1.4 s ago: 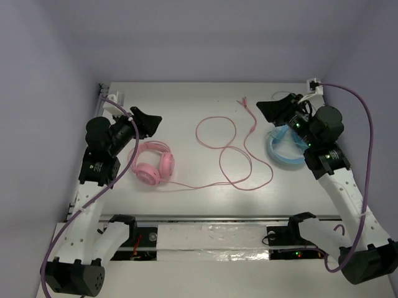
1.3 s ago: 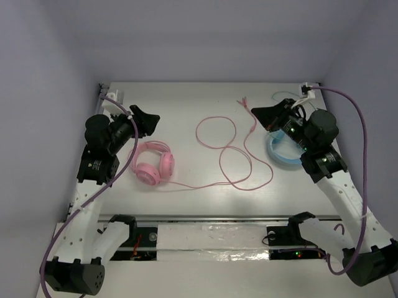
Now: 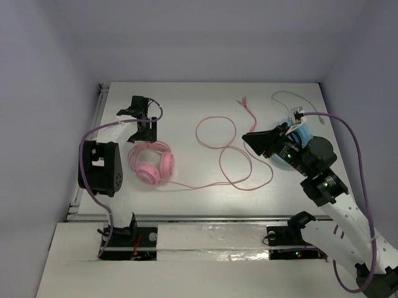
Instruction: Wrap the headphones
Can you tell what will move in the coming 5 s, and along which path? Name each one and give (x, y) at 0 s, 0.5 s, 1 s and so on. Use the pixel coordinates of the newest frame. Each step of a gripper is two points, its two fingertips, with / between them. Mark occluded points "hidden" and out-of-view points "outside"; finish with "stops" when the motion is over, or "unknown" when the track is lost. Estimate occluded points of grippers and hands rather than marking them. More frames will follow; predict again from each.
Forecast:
pink headphones: (152, 163) (156, 162) (160, 161) (164, 160) (172, 160) (181, 137) (181, 111) (172, 101) (166, 93) (164, 91) (164, 87)
robot's left gripper: (134, 142)/(151, 142) (142, 144)/(144, 144) (132, 149)/(149, 145) (135, 169)/(151, 161) (146, 167)/(148, 166) (161, 134)/(163, 133) (163, 113)/(164, 112) (159, 100)/(160, 99) (154, 89)/(154, 88) (153, 88)/(154, 87) (149, 84)/(150, 83)
robot's right gripper: (243, 135)/(246, 134) (241, 136)/(244, 134) (241, 135)/(244, 134) (240, 136)/(244, 134) (236, 137)/(239, 136) (219, 144)/(227, 139) (216, 141)/(223, 133) (214, 145)/(219, 139) (214, 142)/(220, 136) (212, 137)/(212, 137) (200, 140)/(200, 140)

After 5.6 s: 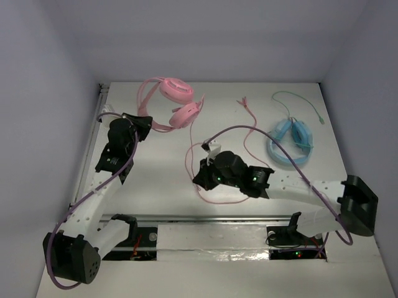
pink headphones: (170, 104) (177, 125) (185, 145) (192, 162) (195, 167) (197, 159) (197, 143) (198, 131) (199, 116) (199, 100) (185, 95)
robot's left gripper: (148, 118)/(149, 117) (152, 142)/(154, 141) (163, 150)/(165, 150) (165, 153)/(167, 153) (172, 154)/(174, 155) (177, 143)/(179, 143) (173, 130)/(175, 130) (174, 120)/(176, 120) (177, 107)/(179, 107) (174, 91)/(176, 90) (164, 102)/(166, 101)
robot's right gripper: (194, 178)/(194, 178) (198, 178)/(198, 178) (191, 170)/(191, 170) (211, 152)/(211, 152) (222, 150)/(222, 150) (217, 147)/(217, 147) (206, 153)/(212, 149) (203, 156)/(207, 152) (199, 160)/(203, 158) (199, 163)/(201, 162) (192, 175)/(192, 175)

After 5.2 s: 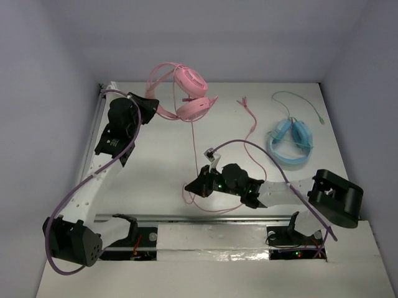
pink headphones: (179, 92) (178, 109) (184, 133) (189, 163) (193, 166) (198, 169) (202, 171) (202, 150) (202, 126) (197, 110) (190, 94)
robot's left gripper: (155, 101)/(157, 100) (149, 116)/(151, 114) (158, 136)/(160, 136) (164, 149)/(167, 150) (168, 152)/(170, 153) (171, 154)/(174, 154) (180, 153)/(182, 154) (179, 133)/(181, 134) (176, 111)/(178, 111) (168, 96)/(171, 95) (166, 85)/(168, 84)
robot's right gripper: (185, 187)/(185, 187) (177, 197)/(177, 197) (181, 197)/(181, 197) (206, 189)/(206, 189) (219, 171)/(219, 171) (228, 161)/(228, 161) (230, 152)/(233, 150) (219, 151)/(222, 149) (202, 154)/(207, 151) (204, 163)/(208, 161) (209, 168)/(209, 168)

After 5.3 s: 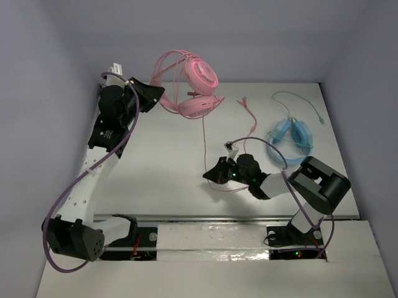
pink headphones: (187, 85) (179, 95) (181, 122) (192, 158) (197, 167) (196, 159) (200, 152) (199, 134) (197, 117) (191, 108) (181, 96)
robot's left gripper: (161, 89)/(163, 88) (146, 102)/(148, 101) (153, 130)/(155, 129) (163, 153)/(165, 152) (170, 156)/(172, 156) (172, 148)/(174, 149) (180, 136)/(182, 136) (180, 121)/(181, 121) (176, 107)/(177, 106) (170, 98)/(171, 97) (167, 94)/(167, 92)
robot's right gripper: (202, 175)/(202, 175) (187, 198)/(187, 198) (186, 197)/(186, 197) (205, 169)/(205, 169) (224, 150)/(224, 150) (221, 147)/(221, 147) (209, 148)/(210, 147) (206, 155)/(208, 154) (205, 155)/(208, 153) (204, 151)/(207, 148) (196, 164)/(196, 164)

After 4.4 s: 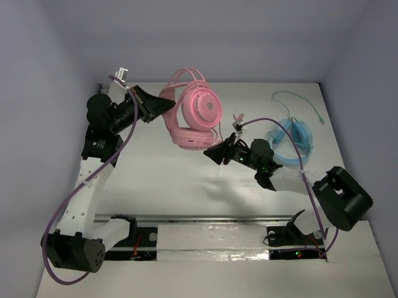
pink headphones: (193, 111) (185, 99) (169, 86) (174, 102) (182, 132) (191, 165) (196, 171) (199, 167) (204, 161) (206, 149) (206, 140)
robot's left gripper: (173, 102)/(174, 101) (168, 92)/(168, 91) (151, 93)/(151, 91) (131, 105)/(132, 103) (151, 131)/(154, 130) (169, 155)/(172, 156) (176, 152)/(178, 153) (182, 148)/(184, 149) (185, 139)/(187, 139) (184, 129)/(186, 129) (182, 124)/(184, 124)
robot's right gripper: (204, 151)/(207, 148) (201, 158)/(202, 158) (171, 182)/(171, 182) (165, 211)/(165, 211) (174, 213)/(174, 213) (198, 185)/(198, 185) (221, 160)/(221, 160) (232, 150)/(234, 150) (222, 149)/(227, 147) (210, 153)/(215, 150) (209, 156)/(215, 152)

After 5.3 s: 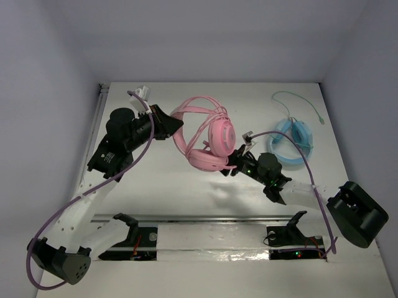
pink headphones: (205, 135) (206, 132) (202, 116) (203, 115) (202, 124) (198, 133) (197, 133) (198, 135) (201, 138) (206, 148) (208, 152)
robot's left gripper: (181, 121)/(182, 121) (181, 120)/(182, 120) (179, 116)/(180, 115) (179, 117)/(181, 115) (180, 133)/(182, 132) (174, 141)/(176, 139) (172, 141)/(174, 139) (175, 143)/(177, 142) (177, 142)/(179, 141) (181, 146)/(183, 146) (184, 147)/(187, 146)
robot's right gripper: (212, 160)/(217, 157) (213, 158)/(213, 158) (203, 169)/(203, 169) (195, 164)/(195, 164) (194, 153)/(194, 153) (196, 145)/(196, 145) (195, 138)/(195, 138) (196, 138)/(196, 138) (193, 141)/(193, 141) (188, 153)/(195, 155) (192, 154)/(203, 157)

